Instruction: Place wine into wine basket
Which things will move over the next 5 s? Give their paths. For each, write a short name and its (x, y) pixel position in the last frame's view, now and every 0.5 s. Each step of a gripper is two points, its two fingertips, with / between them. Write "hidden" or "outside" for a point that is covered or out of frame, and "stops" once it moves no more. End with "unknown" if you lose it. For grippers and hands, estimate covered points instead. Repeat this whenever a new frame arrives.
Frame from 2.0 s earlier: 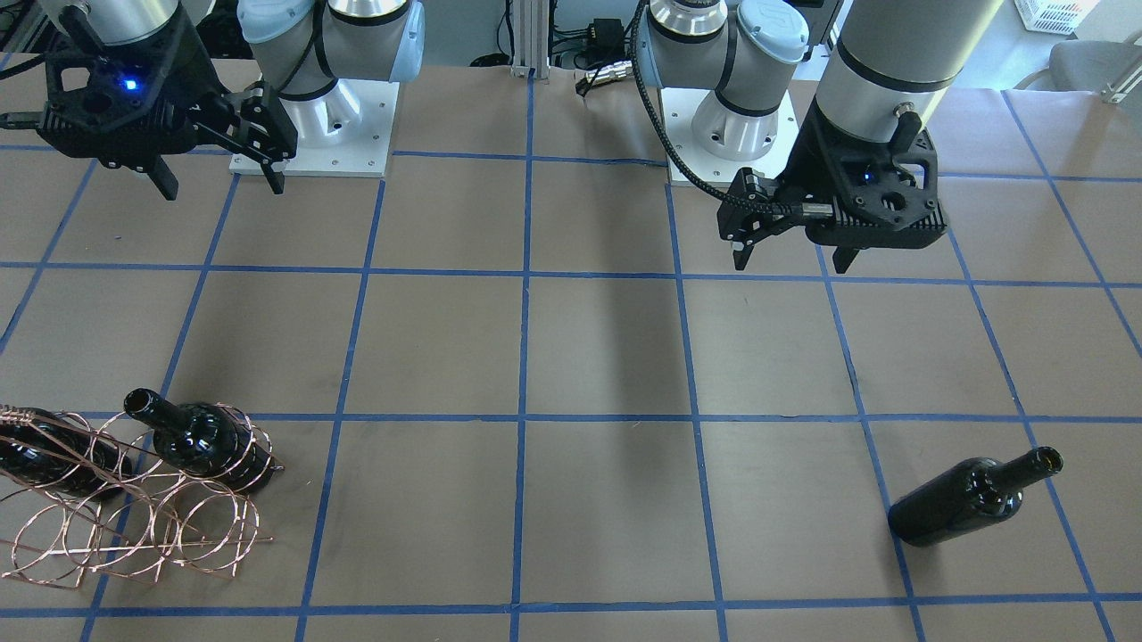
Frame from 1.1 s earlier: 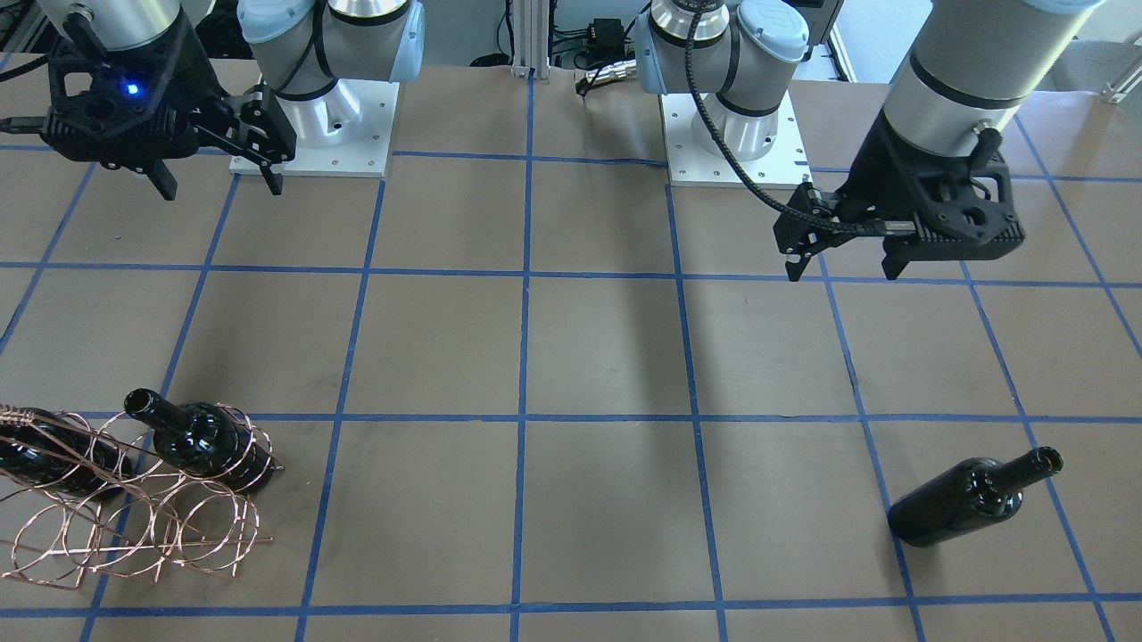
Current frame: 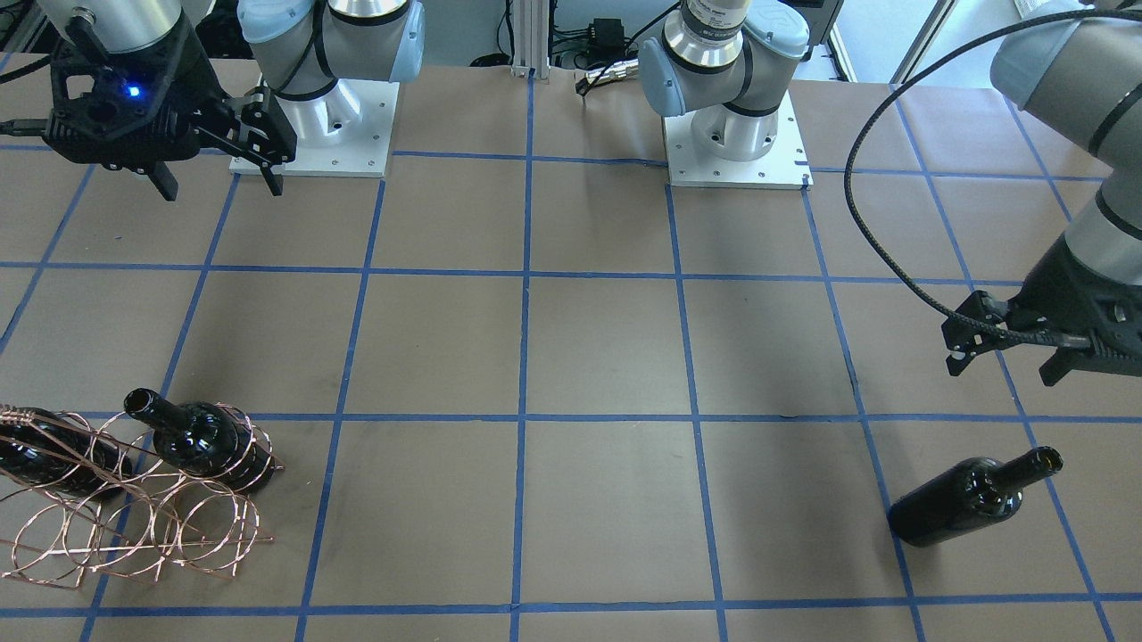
dark wine bottle: (965, 499) (965, 499) (965, 499) (965, 499) (965, 499) (965, 499) (959, 496) (941, 488) (906, 473) (744, 402) (638, 358)
robot's left gripper: (1038, 374)/(951, 365) (1057, 425)/(972, 416) (1071, 453)/(987, 445) (1081, 469)/(997, 462) (1074, 475)/(996, 468) (1061, 486)/(1007, 481) (1056, 490)/(1012, 486) (1045, 490)/(1017, 488) (988, 463)/(959, 462) (789, 379)/(760, 377) (639, 323)/(611, 321)

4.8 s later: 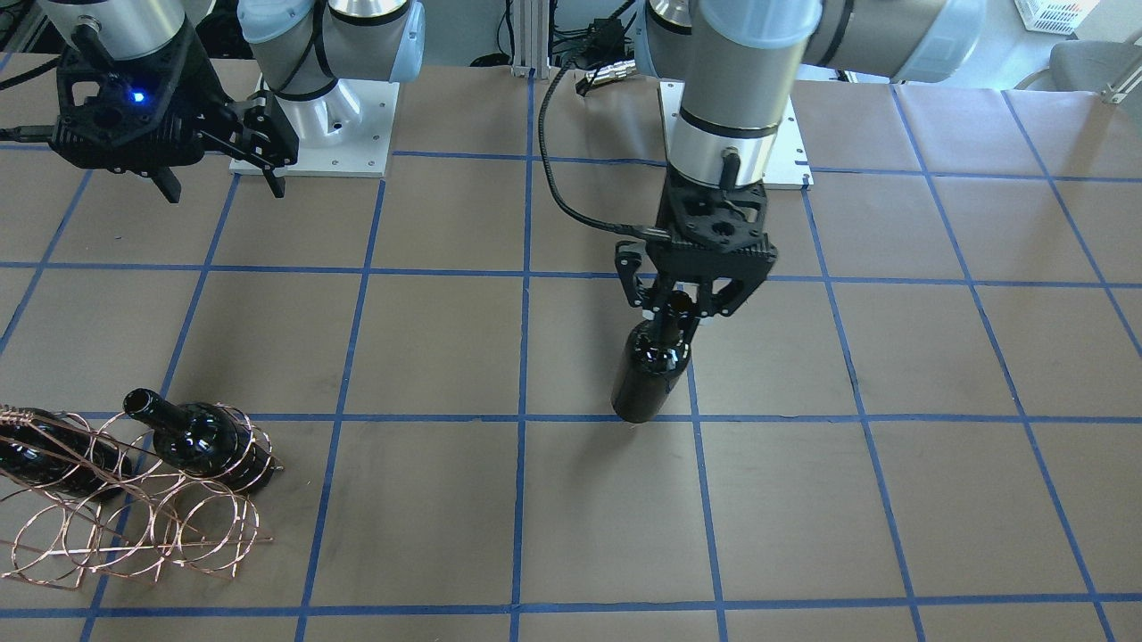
dark wine bottle: (653, 362) (618, 353) (583, 344) (554, 336) (551, 328) stops
robot's left gripper: (688, 340)/(659, 337) (597, 311)/(569, 311) (580, 309)/(553, 309) (575, 305)/(549, 307) (569, 301)/(543, 303) (572, 296)/(546, 298) (572, 297)/(547, 299) (597, 288)/(529, 294) (695, 297)/(611, 305) (807, 295)/(720, 298) (807, 268)/(722, 266)
robot's right gripper: (283, 194)/(188, 198) (281, 195)/(185, 198) (280, 195)/(184, 198) (279, 196)/(184, 199) (280, 196)/(184, 199) (277, 198)/(181, 201) (258, 202)/(158, 201) (255, 203)/(153, 202) (237, 203)/(132, 200) (258, 212)/(154, 207) (394, 238)/(301, 231)

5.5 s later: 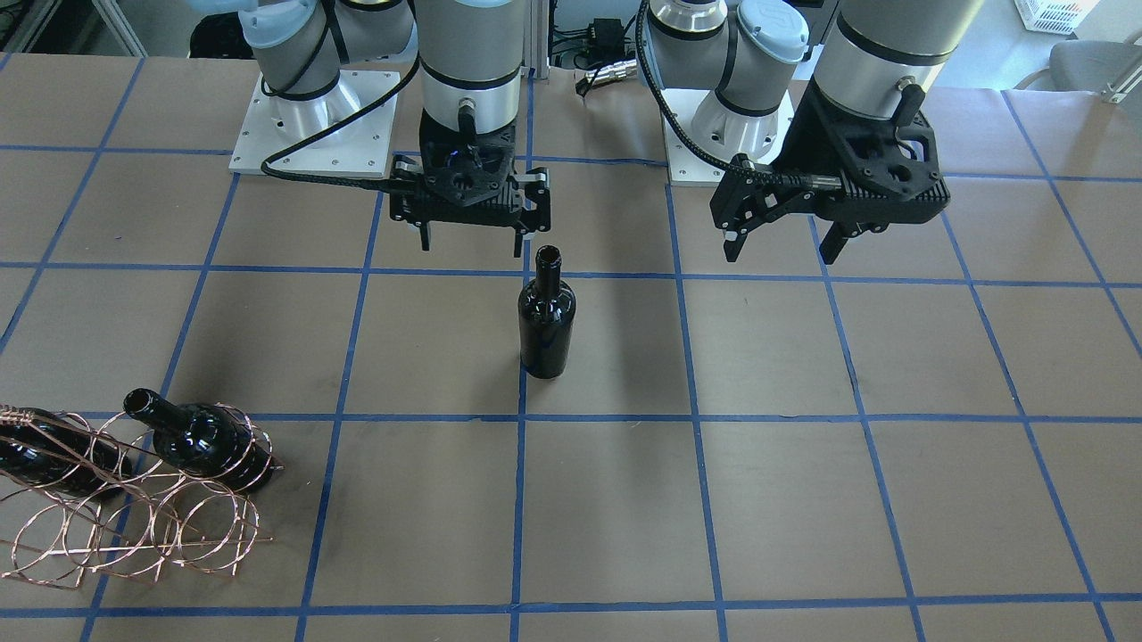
dark wine bottle: (546, 321) (546, 321) (546, 321) (546, 321) (546, 321) (546, 321) (546, 321) (531, 321) (447, 309) (292, 274) (175, 237)
robot's left gripper: (818, 259)/(731, 257) (833, 233)/(743, 232) (836, 220)/(746, 220) (853, 217)/(762, 220) (863, 216)/(771, 222) stops
robot's right gripper: (509, 252)/(426, 246) (567, 258)/(489, 254) (577, 275)/(503, 271) (575, 290)/(510, 286) (571, 290)/(513, 287) (569, 290)/(521, 288) (560, 290)/(535, 288) (547, 288)/(521, 288) (453, 278)/(423, 279) (276, 221)/(241, 223) (133, 168)/(93, 171)

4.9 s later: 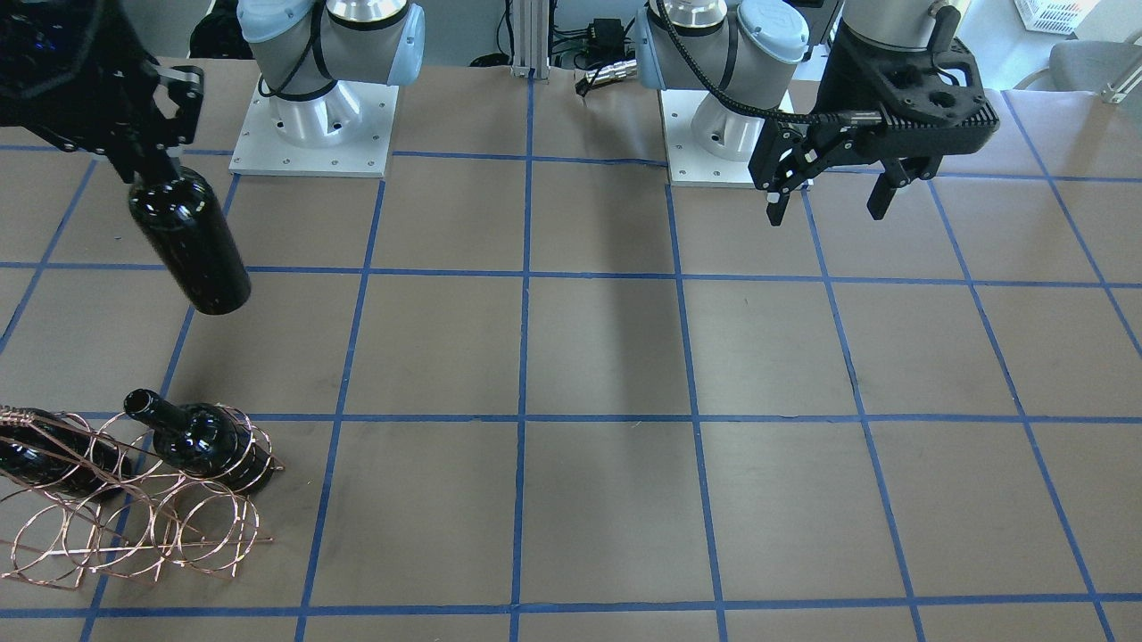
dark wine bottle: (182, 230) (137, 277) (92, 323) (68, 357) (69, 377) (69, 396) (72, 411) (78, 416) (85, 422) (90, 427) (95, 431)
robot's right gripper: (155, 171)/(116, 174) (53, 177)/(10, 183) (39, 246)/outside (32, 304)/outside (29, 330)/outside (29, 350)/outside (43, 363)/(3, 376) (50, 371)/(11, 384) (60, 380)/(22, 393) (66, 386)/(29, 400) (73, 391)/(37, 405)

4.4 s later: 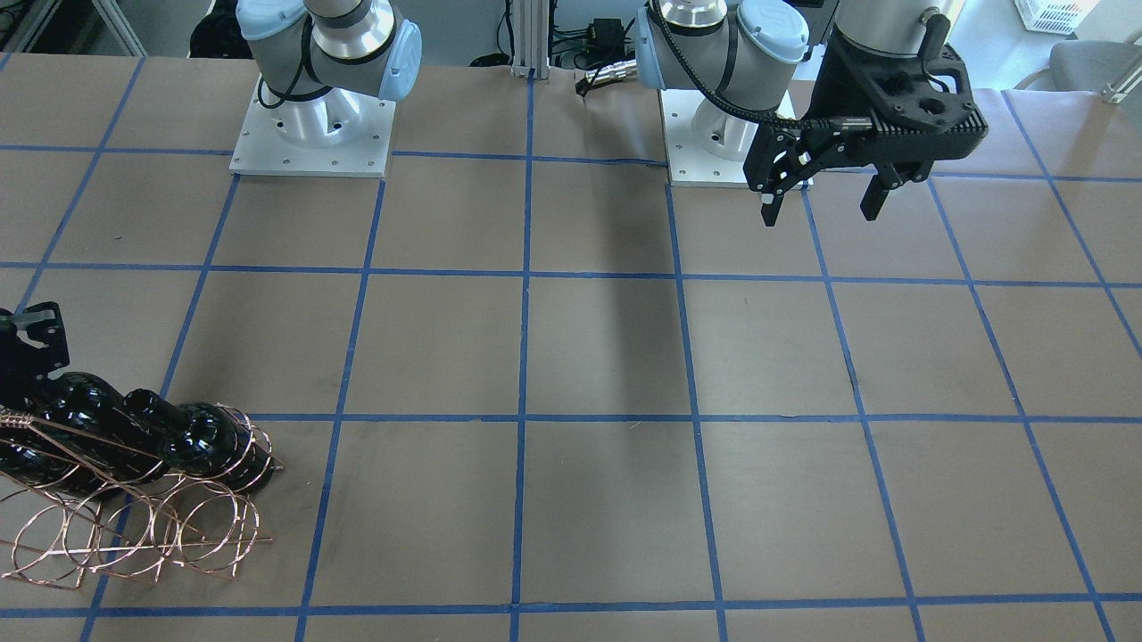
robot's right gripper: (64, 384)/(28, 398) (71, 390)/(35, 404) (78, 394)/(44, 409) (84, 399)/(50, 413) (88, 401)/(55, 415) (95, 405)/(62, 420) (83, 403)/(48, 417) (76, 364)/outside (56, 284)/outside (135, 245)/(25, 233) (274, 231)/(175, 220)

